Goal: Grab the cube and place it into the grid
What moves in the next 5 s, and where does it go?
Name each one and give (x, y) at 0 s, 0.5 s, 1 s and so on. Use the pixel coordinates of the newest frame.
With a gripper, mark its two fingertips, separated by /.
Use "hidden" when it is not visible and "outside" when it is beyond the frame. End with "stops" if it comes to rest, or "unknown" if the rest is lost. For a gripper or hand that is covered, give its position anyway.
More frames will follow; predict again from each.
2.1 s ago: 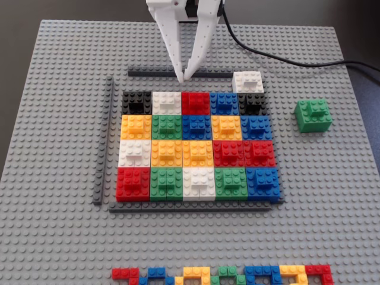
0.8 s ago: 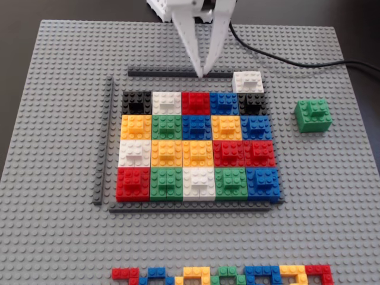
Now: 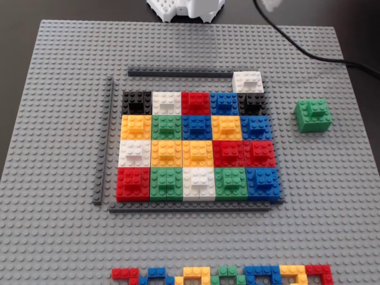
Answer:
green toy brick cube: (313, 116) (313, 116) (313, 116) (313, 116) (313, 116) (313, 116) (313, 116) (313, 116) (313, 117) (317, 97) (313, 64)
white robot gripper: (269, 11)/(274, 7) (325, 27)/(331, 23) (319, 76)/(331, 73) (310, 97)/(353, 95) (305, 109)/(351, 106) (306, 112)/(351, 109) (308, 112)/(348, 109) (308, 112)/(339, 109) (308, 112)/(330, 109) (312, 91)/(333, 88) (307, 55)/(330, 52)

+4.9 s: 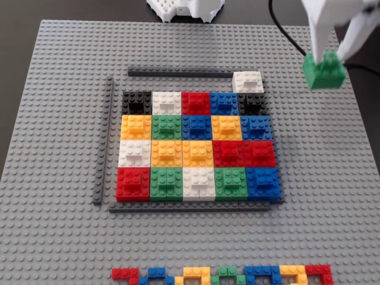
green toy brick cube: (324, 71) (273, 36) (221, 46) (210, 67) (217, 77) (221, 81) stops
white robot gripper: (318, 63)/(341, 59) (264, 25)/(288, 22) (211, 38)/(233, 36) (201, 59)/(221, 58) (209, 70)/(229, 69) (213, 77)/(233, 75) (214, 80)/(233, 78) (213, 79)/(238, 79) (213, 76)/(240, 76) (223, 42)/(238, 39) outside

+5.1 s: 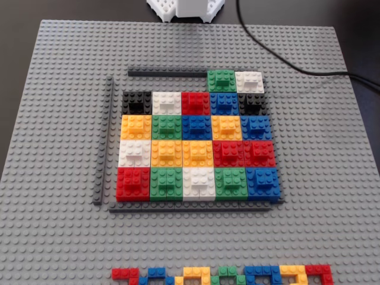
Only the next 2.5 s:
white robot gripper: outside outside (198, 74)/(203, 70) (197, 82)/(202, 78) (196, 85)/(201, 81) (195, 85)/(200, 81)

